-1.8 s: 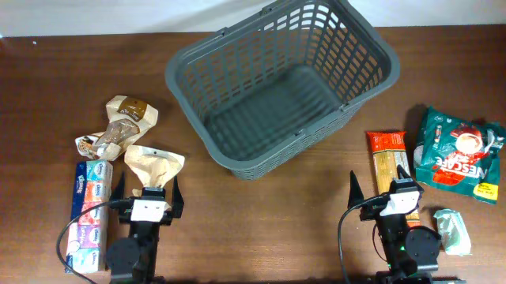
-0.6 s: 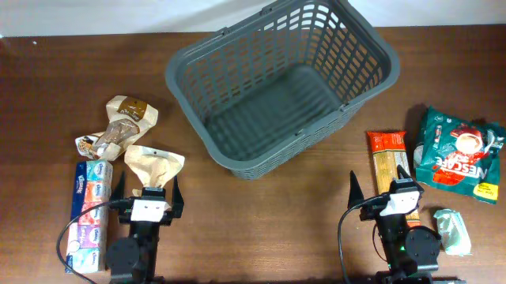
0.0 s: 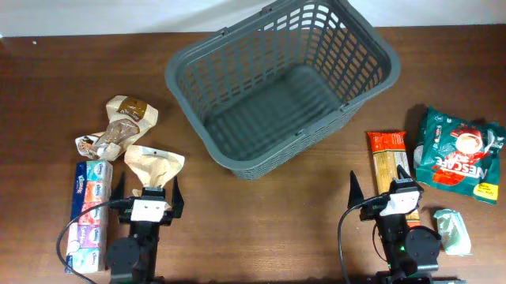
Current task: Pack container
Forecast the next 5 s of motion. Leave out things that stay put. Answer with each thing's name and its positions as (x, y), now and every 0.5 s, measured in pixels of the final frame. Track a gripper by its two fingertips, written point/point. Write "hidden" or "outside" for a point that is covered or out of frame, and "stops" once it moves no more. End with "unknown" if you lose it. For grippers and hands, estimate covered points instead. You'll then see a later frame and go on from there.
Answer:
robot's left gripper: (127, 174)/(172, 177) (127, 174)/(172, 177) (128, 174)/(172, 175) (91, 135)/(151, 141) (108, 97)/(172, 133) (169, 143)/(169, 143) (217, 178)/(217, 178) (291, 216)/(291, 216) (274, 198)/(274, 198) (261, 194)/(261, 194) (261, 191)/(261, 191)
robot's right gripper: (354, 173)/(396, 167) (354, 173)/(396, 167) (350, 174)/(390, 164) (375, 170)/(427, 149) (392, 167)/(447, 138) (452, 156)/(452, 156) (436, 90)/(436, 90) (431, 47)/(431, 47) (417, 61)/(417, 61) (379, 74)/(379, 74) (352, 80)/(352, 80)

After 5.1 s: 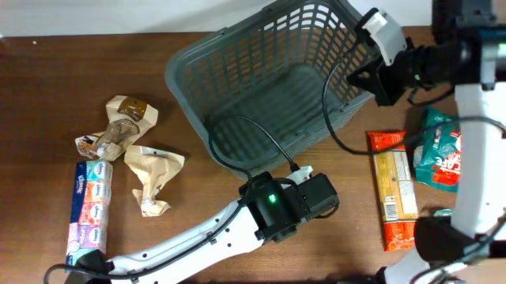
grey plastic basket: (282, 88) (282, 88) (282, 88) (282, 88) (282, 88) (280, 84) (279, 77) (288, 69) (294, 65) (297, 66) (298, 67)
robot's left gripper: (261, 191)/(261, 191) (262, 190)/(262, 190) (262, 190)/(262, 190) (260, 187)/(260, 187) (256, 180)/(256, 180) (248, 169)/(248, 169) (240, 158)/(240, 158) (227, 142)/(227, 142) (222, 134)/(222, 134) (224, 131)/(224, 131) (205, 138)/(208, 141)
robot's right gripper: (349, 80)/(349, 80) (340, 75)/(340, 75) (336, 74)/(336, 74) (342, 72)/(342, 72) (356, 71)/(356, 71) (362, 74)/(362, 74) (362, 81)/(362, 81) (363, 88)/(363, 88) (363, 92)/(363, 92) (358, 94)/(358, 94) (341, 84)/(373, 77)

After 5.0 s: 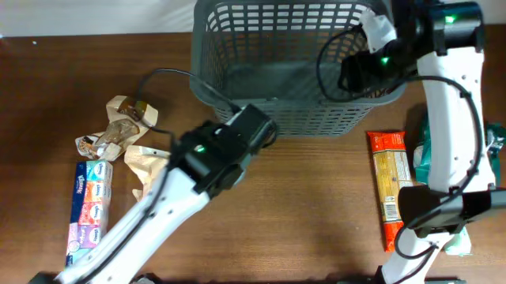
green Nescafe coffee bag: (459, 155) (459, 155) (459, 155) (459, 155) (459, 155) (459, 155) (459, 155) (459, 155) (459, 155) (454, 149) (448, 142)
robot's left gripper: (205, 138)/(208, 141) (126, 109)/(173, 124) outside/(37, 106) (4, 110)/(54, 87) (33, 105)/(77, 86) (29, 105)/(74, 87) (30, 105)/(74, 87) (35, 116)/(79, 98) (36, 116)/(81, 98) (40, 118)/(84, 100) (42, 122)/(86, 105)
robot's right gripper: (341, 84)/(373, 77) (379, 57)/(436, 46) outside (491, 217)/outside (474, 196)/outside (498, 154)/outside outside (493, 136)/outside (477, 146)/(503, 162) (458, 145)/(479, 158) (461, 142)/(461, 143)

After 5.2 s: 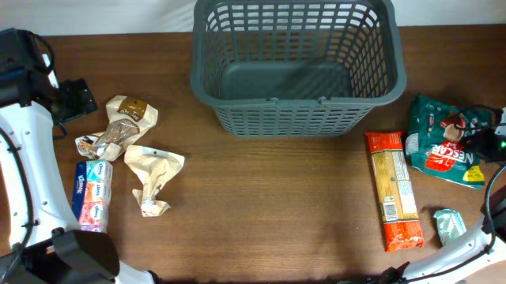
green Nescafe coffee bag: (448, 142) (466, 105) (461, 56) (404, 63) (347, 69) (319, 77) stops
robot's right gripper: (462, 142)/(462, 142) (499, 98)/(499, 98) outside outside (322, 25)/(323, 24) (336, 3)/outside outside (454, 153)/(490, 177) (380, 170)/(413, 179) (378, 159)/(411, 162) (372, 179)/(404, 182)

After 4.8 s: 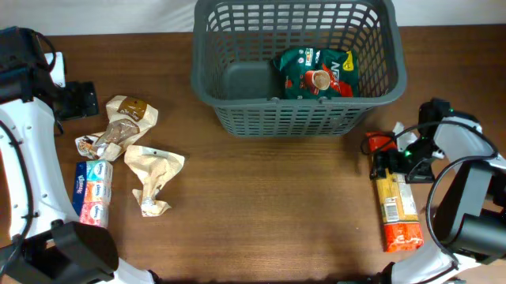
orange spaghetti packet: (395, 192) (396, 191) (415, 163) (435, 134) (454, 106) (466, 4) (390, 38) (314, 73) (274, 88) stops
robot's right gripper: (372, 178)/(404, 182) (374, 177)/(405, 182) (402, 178)/(408, 180) (406, 175)/(408, 175) (460, 95)/(461, 96) outside outside (287, 36)/(306, 24) outside outside outside

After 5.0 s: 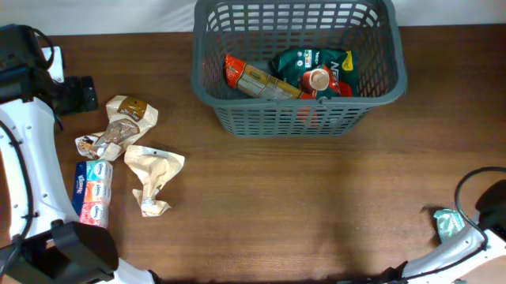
robot's right gripper: outside (493, 190)/(488, 214) (481, 200)/(474, 219) (483, 196)/(486, 221) (491, 241)/(484, 281) (467, 238)/(450, 275) (473, 201)/(454, 236) (470, 202)/(445, 232) (465, 205)/(446, 225) (465, 206)/(440, 224) (474, 218)/(445, 235)

